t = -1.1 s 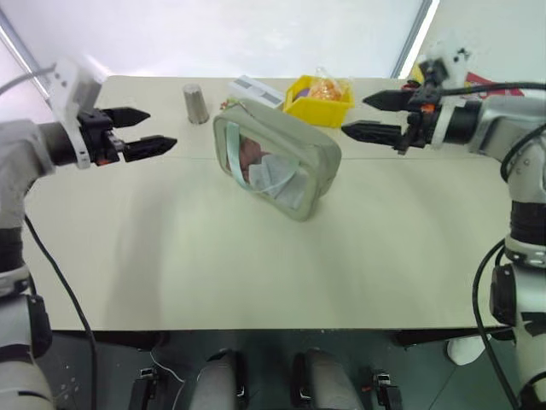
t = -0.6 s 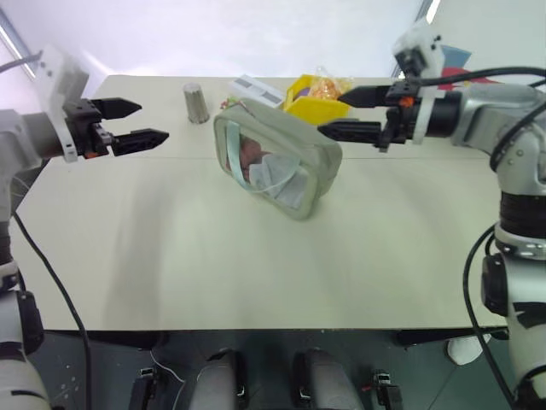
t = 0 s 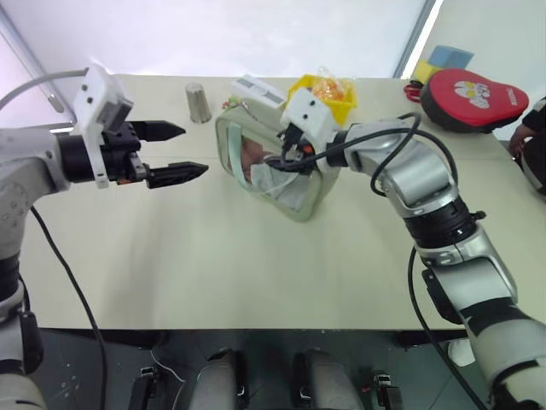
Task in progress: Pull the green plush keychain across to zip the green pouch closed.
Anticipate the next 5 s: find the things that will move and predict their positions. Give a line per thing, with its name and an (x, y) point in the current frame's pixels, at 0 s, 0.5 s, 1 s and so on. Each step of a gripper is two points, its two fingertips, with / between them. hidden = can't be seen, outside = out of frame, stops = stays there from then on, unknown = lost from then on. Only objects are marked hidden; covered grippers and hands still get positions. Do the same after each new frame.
green zippered pouch with clear window: (276, 159) (263, 169) (254, 180) (253, 185) stops
green plush keychain: (229, 105) (203, 126) (183, 151) (180, 160) (180, 161) (180, 162) (179, 160) (218, 147) (229, 145) (235, 145) (239, 145)
left gripper: (186, 131)/(209, 167) (178, 126)/(202, 163) (173, 129)/(197, 166) (148, 135)/(175, 166) (135, 141)/(162, 166) (161, 148)/(181, 169) (178, 155)/(180, 161) (213, 137)/(215, 145) (210, 148)/(214, 156) (197, 163)/(202, 171) (187, 175)/(193, 182)
right gripper: (276, 135)/(263, 161) (272, 145)/(268, 153) (271, 157)/(269, 181) (290, 167)/(287, 199) (309, 175)/(302, 197) (307, 180)/(301, 191) (307, 179)/(301, 190) (305, 175)/(299, 185) (304, 174)/(298, 184) (304, 173)/(298, 182) (303, 167)/(297, 180)

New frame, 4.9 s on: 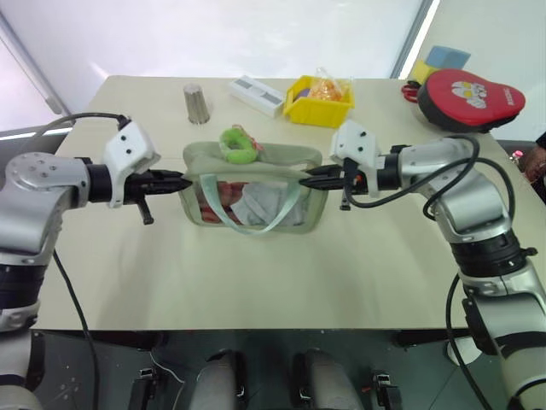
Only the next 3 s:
green plush keychain: (239, 145) (238, 143) (240, 143) (270, 129) (324, 138) (350, 186) (339, 196)
left gripper: (187, 176)/(193, 183) (188, 172)/(194, 179) (190, 171)/(196, 178) (191, 170)/(197, 177) (193, 170)/(200, 177) (196, 169)/(203, 179) (192, 167)/(202, 189)
right gripper: (304, 172)/(298, 181) (299, 150)/(294, 175) (239, 140)/(233, 167) (268, 126)/(263, 140) (324, 133)/(319, 141) (352, 175)/(346, 184) (354, 155)/(340, 179)

